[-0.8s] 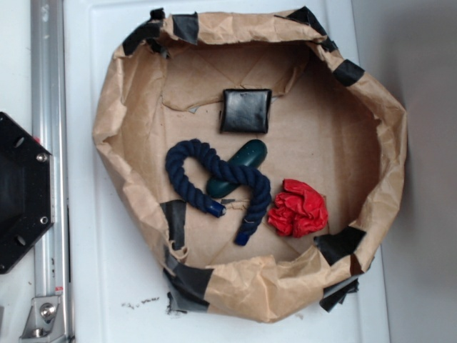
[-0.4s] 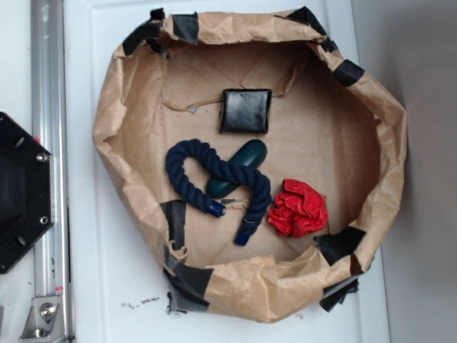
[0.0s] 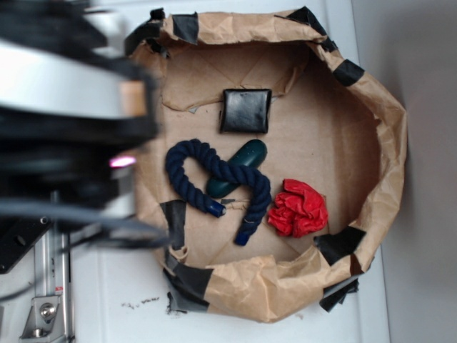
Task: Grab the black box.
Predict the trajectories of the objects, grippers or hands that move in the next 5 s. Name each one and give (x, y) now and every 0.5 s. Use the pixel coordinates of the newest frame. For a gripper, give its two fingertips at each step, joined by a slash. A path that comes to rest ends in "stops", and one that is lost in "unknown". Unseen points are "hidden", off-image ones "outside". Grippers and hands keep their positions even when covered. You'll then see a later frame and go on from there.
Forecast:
black box: (246, 111) hidden hidden hidden (185, 100) (189, 98) hidden hidden hidden hidden hidden
dark blue rope: (218, 184) (218, 184) (215, 183) (209, 182) (202, 181) (205, 181) (213, 179) (226, 176) (230, 175) (219, 174) (199, 174)
dark green oblong object: (236, 169) (234, 169) (222, 166) (196, 159) (170, 151) (188, 151) hidden (201, 161) hidden hidden (191, 158)
brown paper bag with black tape: (250, 164) (250, 164) (250, 164) (249, 164) (248, 163) (254, 164) (258, 168) (259, 170) (262, 170) (258, 168) (249, 166)
robot gripper: (107, 175)/(107, 118) (188, 175)/(194, 125) (231, 169)/(241, 123) (216, 152)/(228, 110) (201, 136)/(216, 96) (175, 136)/(185, 93) (190, 138)/(198, 98) (199, 140)/(209, 100) (200, 140)/(211, 100) (220, 152)/(231, 111) (251, 171)/(262, 129)

